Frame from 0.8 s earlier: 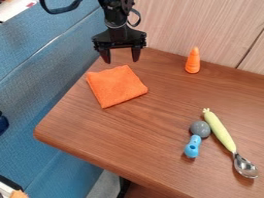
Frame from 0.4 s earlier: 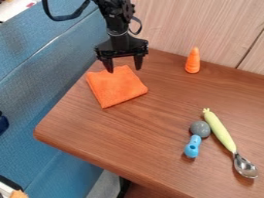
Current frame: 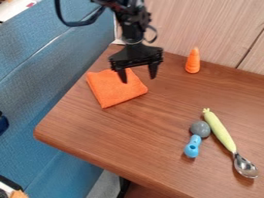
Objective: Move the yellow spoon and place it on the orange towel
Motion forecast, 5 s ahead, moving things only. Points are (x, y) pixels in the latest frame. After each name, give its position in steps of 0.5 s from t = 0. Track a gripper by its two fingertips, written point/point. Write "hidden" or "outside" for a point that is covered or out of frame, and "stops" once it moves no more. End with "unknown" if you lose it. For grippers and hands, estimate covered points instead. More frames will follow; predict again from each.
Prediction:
yellow-handled spoon: (230, 143) (230, 143) (230, 143) (228, 145) (229, 146) (231, 147) (229, 143) (218, 119) (175, 85) (140, 77) (127, 84)
blue and gray scoop: (197, 138) (197, 138) (197, 138) (197, 138) (193, 139) (190, 141) (189, 143) (190, 145) stops
black gripper: (125, 83)/(153, 79) (173, 96)/(204, 92) (205, 120)/(237, 117) (215, 132)/(246, 128) (217, 136)/(239, 133) (219, 139)/(233, 138) (218, 137)/(233, 136) (207, 113)/(224, 113) (165, 79)/(181, 78) (128, 73)/(141, 71) (115, 82)/(128, 80)

